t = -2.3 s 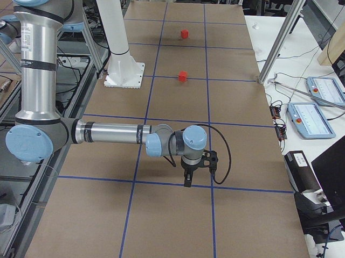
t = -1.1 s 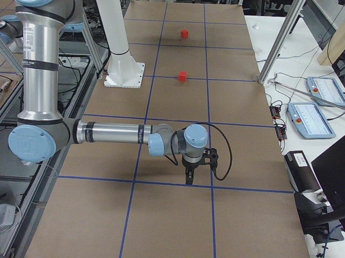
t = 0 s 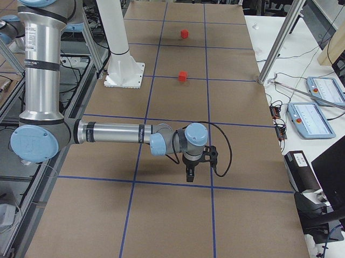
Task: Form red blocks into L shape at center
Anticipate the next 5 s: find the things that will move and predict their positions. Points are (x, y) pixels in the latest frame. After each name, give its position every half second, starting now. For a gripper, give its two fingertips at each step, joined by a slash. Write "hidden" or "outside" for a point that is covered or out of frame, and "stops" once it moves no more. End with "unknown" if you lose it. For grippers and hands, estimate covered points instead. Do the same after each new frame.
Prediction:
red cube: hidden (181, 145) (181, 145) (181, 145) (181, 145) (181, 145) (181, 145) (181, 145) (182, 135) (181, 113) (181, 90)
robot's right gripper: (188, 161)/(189, 178) (189, 153)/(188, 170) (192, 136)/(186, 150) (189, 132)/(180, 143) (184, 136)/(175, 147) (182, 136)/(173, 147) (182, 137)/(173, 148) (183, 140)/(175, 150) (183, 139)/(178, 145) (188, 119)/(183, 125) (183, 90)/(180, 96)

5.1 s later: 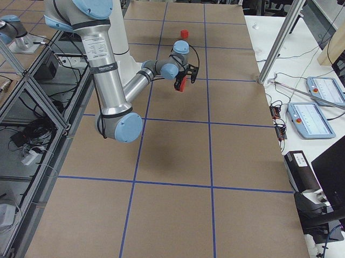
red cube: (181, 85) (175, 76) (170, 68) (173, 70) (175, 72) (177, 74) stops
robot's right gripper: (181, 85)/(178, 90) (172, 68)/(171, 73) (170, 67)/(169, 72) (173, 69)/(172, 74) (175, 71)/(174, 76) (177, 73)/(176, 77) stops

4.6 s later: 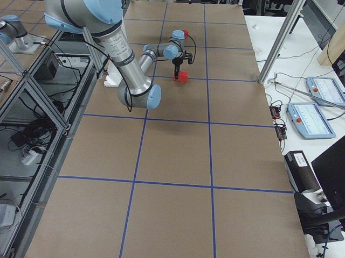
robot's right gripper: (177, 75)/(176, 79) (177, 75)/(176, 79) (177, 75)/(176, 79) (177, 75)/(177, 79) (177, 75)/(177, 79) (177, 75)/(177, 79) (177, 75)/(177, 79) (178, 75)/(177, 80) (178, 72)/(177, 80) (179, 72)/(178, 79) (183, 71)/(181, 79)

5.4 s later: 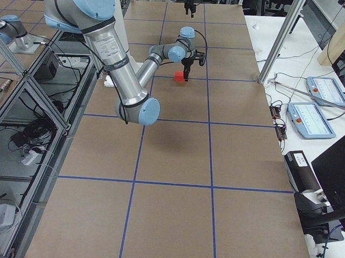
red cube: hidden hidden (184, 34) (184, 34) (184, 34) (185, 34) (185, 34) (188, 38) (190, 47) (191, 56) (191, 61)
robot's left gripper: (187, 14)/(192, 17) (182, 23)/(188, 27) (181, 27)/(186, 31) (182, 29)/(187, 33) (183, 29)/(187, 34) (182, 31)/(187, 36) (183, 33)/(186, 36) (188, 36)/(192, 39) (186, 46)/(191, 49) (187, 60)/(193, 62) (188, 65)/(195, 66)
robot's right gripper: (188, 72)/(186, 81) (190, 77)/(187, 87) (190, 78)/(187, 88) (190, 78)/(187, 88) (190, 78)/(187, 88) (190, 78)/(187, 88) (190, 79)/(187, 88) (192, 81)/(190, 90) (195, 89)/(193, 99) (197, 98)/(194, 108) (198, 105)/(194, 115)

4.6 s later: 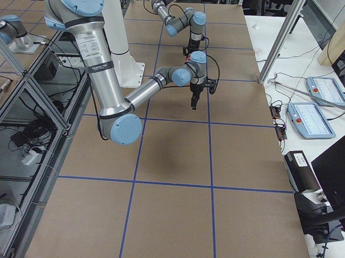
red cube: (191, 58) (191, 61) (189, 65) (187, 67) (185, 68) (184, 70) stops
robot's left gripper: (187, 61)/(193, 63) (188, 65)/(195, 66) (187, 68)/(194, 68) (184, 69)/(191, 69) (182, 70)/(189, 70) stops
robot's right gripper: (197, 100)/(194, 109) (198, 106)/(194, 116) (197, 107)/(194, 117) stops

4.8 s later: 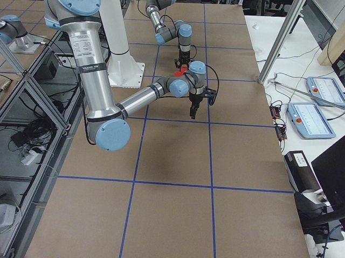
robot's left gripper: (181, 72)/(187, 72) (181, 72)/(188, 72) (181, 72)/(188, 72) (181, 72)/(188, 72) (181, 72)/(188, 72) (181, 72)/(188, 72) (179, 72)/(190, 72) (179, 72)/(191, 72) (178, 69)/(190, 69) (174, 62)/(186, 63) (173, 43)/(182, 46)

